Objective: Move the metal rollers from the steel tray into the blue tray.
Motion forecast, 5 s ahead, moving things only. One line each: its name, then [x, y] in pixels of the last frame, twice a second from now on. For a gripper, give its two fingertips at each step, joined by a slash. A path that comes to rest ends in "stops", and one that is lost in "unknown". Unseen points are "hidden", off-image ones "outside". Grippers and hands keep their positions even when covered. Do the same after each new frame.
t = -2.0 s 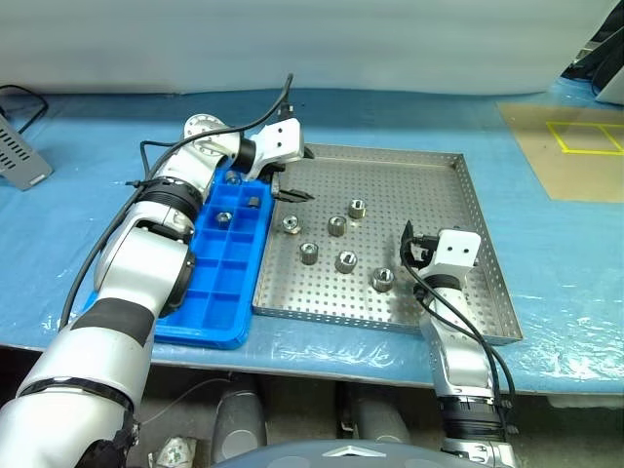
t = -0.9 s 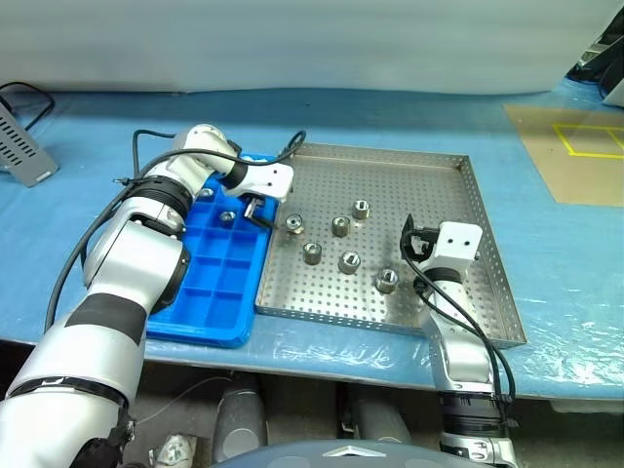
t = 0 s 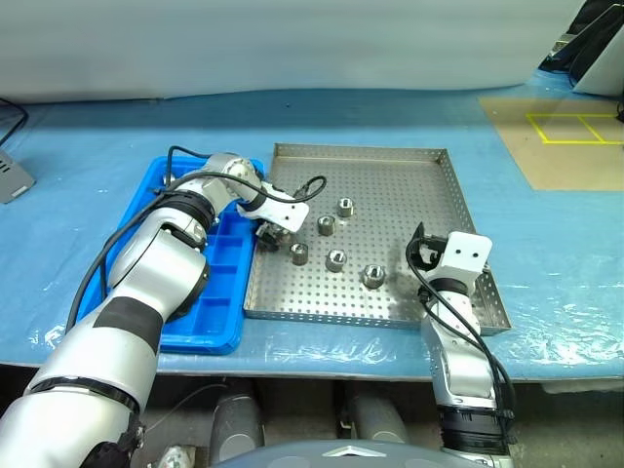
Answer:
metal roller: [279, 232] [265, 224] [247, 213] [212, 204] [172, 230] [148, 247] [158, 257] [156, 260] [148, 265] [139, 271] [134, 275]
metal roller: [298, 254] [299, 254] [298, 254] [301, 253] [309, 253] [315, 253] [319, 253] [317, 253] [310, 253] [304, 254] [292, 253]
metal roller: [335, 260] [336, 260] [336, 260] [338, 261] [346, 262] [352, 262] [356, 263] [355, 263] [348, 262] [341, 260] [339, 260]
metal roller: [373, 276] [374, 276] [373, 277] [376, 277] [384, 280] [389, 281] [393, 283] [391, 281] [384, 279] [378, 276] [376, 276]
left gripper: [276, 245]/[289, 222] [265, 235]/[274, 215] [252, 225]/[258, 202] [223, 214]/[219, 191] [187, 236]/[174, 217] [168, 249]/[147, 232] [191, 245]/[165, 221] [225, 214]/[201, 187] [255, 235]/[243, 209] [285, 256]/[285, 232] [297, 265]/[302, 245]
right gripper: [422, 221]/[468, 234] [410, 208]/[456, 215] [394, 191]/[441, 192] [345, 181]/[386, 170] [302, 204]/[330, 178] [275, 218]/[295, 184] [280, 217]/[302, 186] [292, 218]/[318, 191] [319, 228]/[348, 203] [346, 238]/[377, 214] [356, 243]/[387, 221]

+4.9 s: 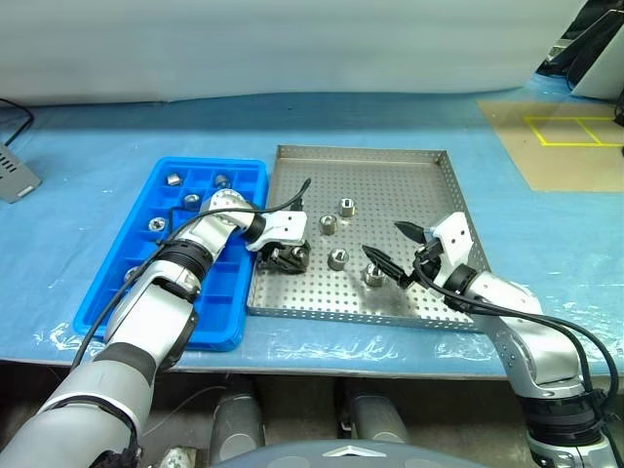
metal roller: [299, 254] [261, 245] [223, 235] [197, 227] [202, 236] [192, 240] [182, 244] [178, 245] [178, 245] [177, 247] [197, 237]
metal roller: [337, 259] [346, 261] [355, 263] [362, 264] [363, 264] [353, 262] [342, 260] [338, 259] [339, 248] [309, 212] [234, 238]
metal roller: [374, 275] [383, 278] [392, 282] [399, 285] [400, 285] [390, 281] [379, 277] [375, 275] [375, 276] [373, 276] [392, 282]
left gripper: [303, 268]/[310, 247] [270, 255]/[268, 236] [237, 241]/[226, 225] [214, 231]/[195, 216] [217, 228]/[193, 205] [269, 247]/[254, 220] [320, 266]/[314, 236] [347, 277]/[345, 246] [350, 262]/[344, 237] [323, 224]/[313, 201] [251, 245]/[232, 228]
right gripper: [362, 245]/[394, 223] [334, 235]/[360, 211] [306, 226]/[326, 198] [283, 218]/[298, 188] [297, 217]/[317, 185] [332, 234]/[355, 210] [367, 250]/[394, 234] [377, 260]/[408, 247] [372, 257]/[402, 243] [346, 248]/[370, 225] [303, 235]/[317, 202]

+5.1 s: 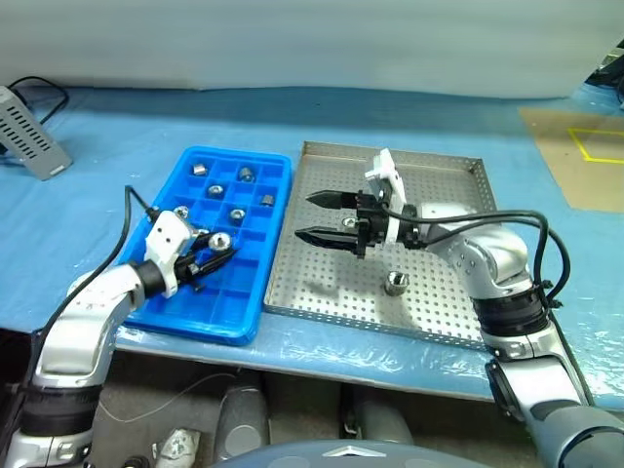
metal roller: hidden [171, 252] [170, 253] hidden hidden [144, 269] [138, 274] [138, 274] hidden hidden [138, 274]
metal roller: [201, 235] [215, 229] [214, 230] hidden hidden [188, 241] [182, 245] hidden hidden hidden hidden
metal roller: [219, 243] [177, 272] [181, 284] [183, 284] hidden [160, 303] [155, 308] hidden hidden hidden hidden
metal roller: [396, 283] [409, 289] [407, 288] [405, 286] [398, 282] [382, 277] stops
left gripper: [237, 250]/[216, 233] [195, 279]/[174, 261] [197, 284]/[176, 262] [259, 252]/[242, 227] [330, 243]/[317, 214] [376, 264]/[372, 233] [372, 255]/[367, 225] [339, 252]/[331, 222] [332, 243]/[320, 216] [341, 236]/[327, 212] [350, 241]/[333, 215]
right gripper: [294, 232]/[306, 198] [290, 229]/[293, 190] [300, 241]/[305, 204] [328, 235]/[339, 203] [364, 236]/[382, 209] [395, 252]/[424, 231] [395, 269]/[425, 247] [377, 280]/[402, 254] [377, 281]/[401, 255] [374, 282]/[399, 257] [368, 288]/[392, 262]

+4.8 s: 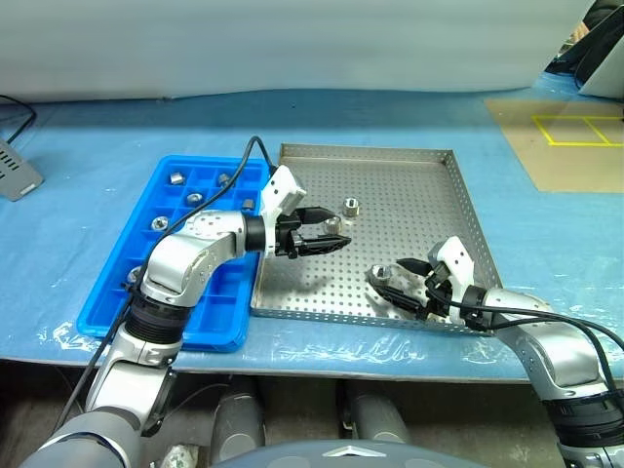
left gripper: [352, 240]/[335, 214] [346, 242]/[331, 215] [336, 247]/[321, 221] [325, 253]/[312, 227] [331, 248]/[317, 221] [335, 240]/[320, 215] [349, 230]/[332, 207] [360, 220]/[341, 198] [356, 221]/[338, 198] [352, 226]/[335, 201] [349, 228]/[332, 203]
right gripper: [371, 285]/[396, 260] [364, 293]/[385, 264] [368, 274]/[390, 255] [372, 254]/[395, 246] [341, 218]/[363, 212] [315, 201]/[340, 186] [344, 236]/[366, 213] [368, 271]/[385, 243] [366, 288]/[382, 259] [361, 277]/[376, 251] [356, 265]/[372, 241]

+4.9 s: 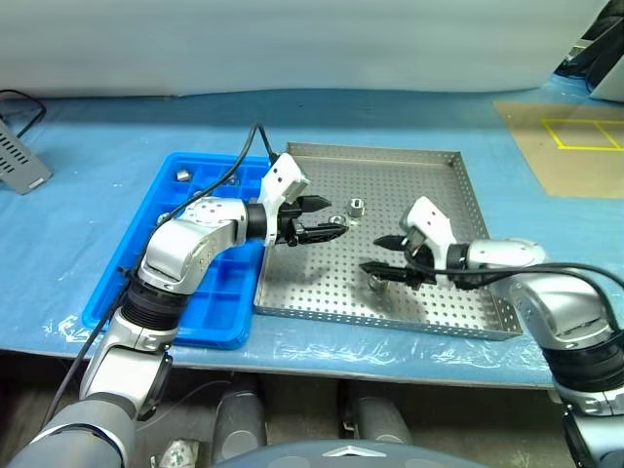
right gripper: [359, 265]/[373, 242] [345, 262]/[364, 236] [358, 262]/[380, 235] [355, 271]/[374, 241] [354, 266]/[374, 237] [359, 263]/[380, 234] [367, 275]/[387, 247] [374, 281]/[393, 254] [381, 221]/[405, 199] [396, 138]/[435, 129] [397, 159]/[442, 151]

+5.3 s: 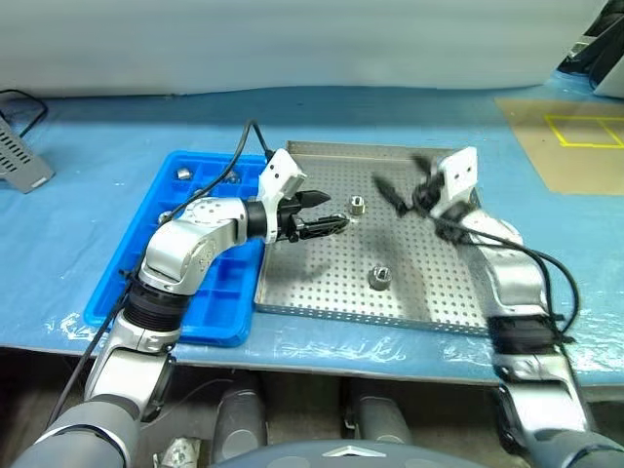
metal roller: hidden hidden hidden hidden hidden [151, 309] [183, 290] [188, 291] [187, 288] stops
metal roller: [379, 278] [383, 279] [383, 280] [379, 278] [386, 276] [315, 206] [244, 215] [238, 244] [232, 252] [232, 259] [231, 260]
left gripper: [350, 220]/[331, 198] [348, 219]/[329, 195] [347, 218]/[328, 195] [345, 218]/[327, 195] [342, 219]/[324, 197] [290, 231]/[269, 209] [214, 261]/[187, 242] [212, 263]/[183, 245] [220, 259]/[194, 239] [235, 250]/[210, 231] [253, 238]/[230, 219]
right gripper: [373, 176]/[412, 156] [373, 264]/[392, 240] [366, 287]/[381, 259] [354, 292]/[371, 259] [365, 282]/[372, 264] [293, 212]/[303, 195] [218, 224]/[231, 206] [223, 256]/[234, 232] [216, 264]/[229, 234] [248, 231]/[266, 198] [315, 152]/[342, 129]

